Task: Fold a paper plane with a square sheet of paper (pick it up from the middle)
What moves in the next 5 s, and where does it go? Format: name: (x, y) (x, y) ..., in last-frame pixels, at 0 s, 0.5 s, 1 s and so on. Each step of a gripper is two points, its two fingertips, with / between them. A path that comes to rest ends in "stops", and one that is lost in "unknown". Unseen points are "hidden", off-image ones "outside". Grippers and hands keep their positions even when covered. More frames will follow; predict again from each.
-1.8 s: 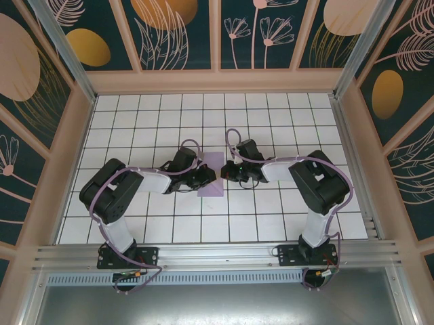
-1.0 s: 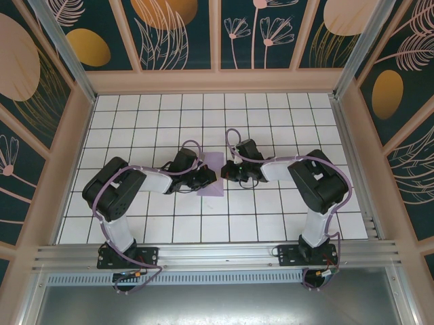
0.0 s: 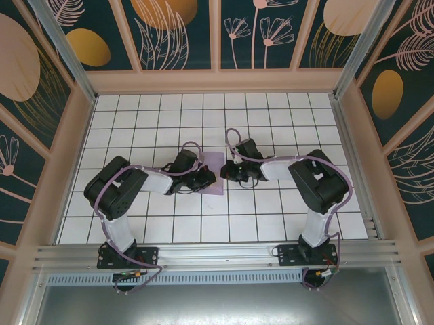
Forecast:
robot's right gripper: (221, 175)/(223, 175) (222, 176)/(222, 176) (218, 186)/(218, 186) (219, 188)/(220, 189) stops

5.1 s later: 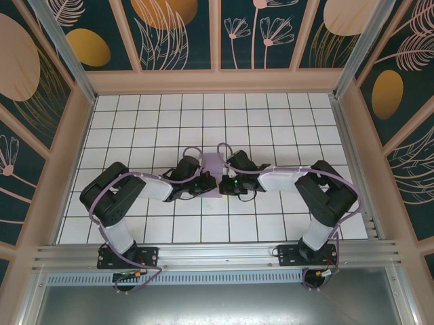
robot's left gripper: (216, 185)/(217, 185) (216, 185)/(217, 185) (215, 185)/(216, 185) (218, 187)/(218, 187) (217, 188)/(217, 188) (211, 178)/(212, 178) (202, 170)/(202, 170) (194, 158)/(194, 158) (201, 168)/(201, 168) (207, 175)/(207, 175) (208, 175)/(208, 175)
robot's right gripper: (221, 191)/(221, 191) (220, 191)/(221, 192) (222, 194)/(222, 194) (222, 194)/(222, 194) (222, 195)/(223, 195) (222, 195)/(222, 195) (222, 195)/(223, 195) (222, 194)/(222, 194) (212, 180)/(213, 180) stops

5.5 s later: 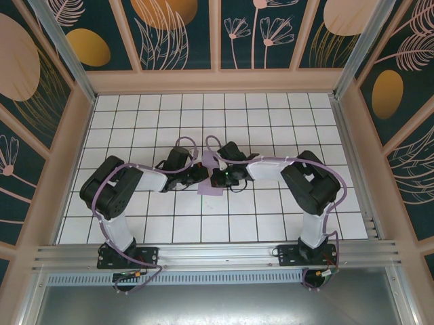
robot's left gripper: (208, 174)/(208, 174) (208, 174)/(208, 174) (205, 169)/(210, 168) (205, 172)/(210, 171) (208, 177)/(211, 175) (209, 179)/(212, 177) (211, 179)/(211, 179) (211, 178)/(211, 178) (211, 178)/(211, 178) (211, 178)/(212, 178) (203, 162)/(214, 157)
robot's right gripper: (213, 185)/(214, 185) (219, 190)/(220, 190) (218, 182)/(218, 182) (218, 184)/(219, 184) (217, 191)/(218, 191) (217, 191)/(217, 191) (215, 188)/(216, 188) (216, 190)/(216, 190) (218, 192)/(218, 192) (221, 196)/(221, 196) (226, 170)/(232, 172)

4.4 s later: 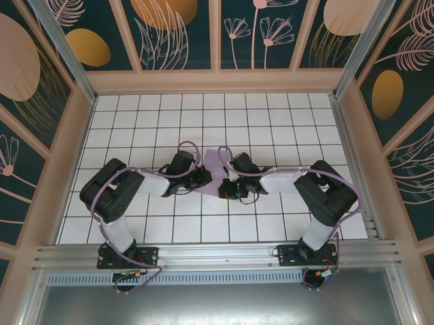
purple paper: (212, 173) (212, 173) (212, 173) (212, 172) (212, 170) (212, 169) (206, 157) (171, 146) (154, 152) (176, 162) (184, 164)
robot's left gripper: (211, 178)/(211, 178) (207, 165)/(215, 161) (190, 172)/(205, 163) (198, 173)/(209, 166) (204, 175)/(211, 170) (211, 169)/(215, 167) (207, 162)/(208, 162) (171, 133)/(172, 133) (161, 150)/(161, 150) (190, 163)/(191, 163) (204, 167)/(208, 168)
robot's right gripper: (220, 196)/(220, 196) (226, 171)/(232, 172) (220, 174)/(225, 175) (220, 172)/(220, 172) (224, 172)/(224, 172) (224, 171)/(224, 172) (227, 159)/(238, 162) (244, 144)/(259, 150) (255, 150)/(270, 158) (272, 149)/(286, 158) (271, 150)/(285, 159)

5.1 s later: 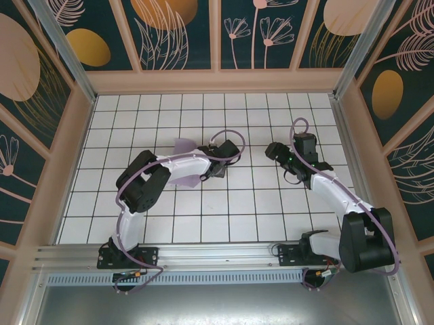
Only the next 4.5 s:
purple paper: (184, 164) (196, 163) (207, 165) (210, 167) (213, 169) (216, 172) (220, 175) stops
robot's left gripper: (206, 167)/(214, 168) (217, 168)/(228, 170) (208, 137)/(227, 136) (160, 162)/(179, 151) (158, 168)/(175, 156) (172, 168)/(185, 159) (204, 171)/(210, 168) (215, 180)/(217, 179) (210, 184)/(211, 184) (209, 185)/(209, 184)
robot's right gripper: (270, 150)/(284, 160) (265, 153)/(279, 162) (259, 152)/(272, 159) (200, 162)/(204, 163) (197, 174)/(201, 174) (207, 176)/(216, 176) (236, 175)/(246, 180) (234, 174)/(244, 180) (234, 180)/(241, 185) (232, 182)/(238, 186)

